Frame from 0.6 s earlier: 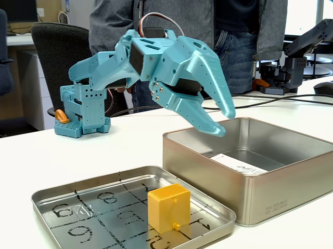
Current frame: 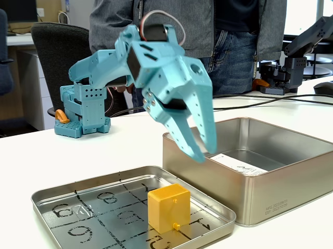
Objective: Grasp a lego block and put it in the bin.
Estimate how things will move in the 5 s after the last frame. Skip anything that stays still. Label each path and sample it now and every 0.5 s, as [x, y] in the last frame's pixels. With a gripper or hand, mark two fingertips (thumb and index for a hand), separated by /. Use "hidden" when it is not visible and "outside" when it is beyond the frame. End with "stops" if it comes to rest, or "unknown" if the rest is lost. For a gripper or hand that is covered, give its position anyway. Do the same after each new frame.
yellow lego block: [169, 208] [169, 208] [169, 208] [169, 208] [170, 207] [170, 207] [168, 178] [226, 83] [237, 144] [230, 160] [233, 164]
turquoise robot gripper: [201, 160]/[212, 152] [181, 160]/[200, 150] [161, 159]/[188, 148] [154, 167]/[183, 159] [156, 181]/[181, 180] [158, 194]/[180, 200] [156, 170]/[178, 176] [207, 88]/[239, 76] [222, 143]/[250, 142] [214, 155]/[248, 152] [221, 119]/[252, 105]
human hand: [130, 93]/[121, 92] [129, 92]/[121, 92] [129, 92]/[120, 92] outside outside outside outside [131, 94]/[122, 94] [130, 95]/[122, 94] [131, 95]/[122, 94] [170, 73]/[161, 76]

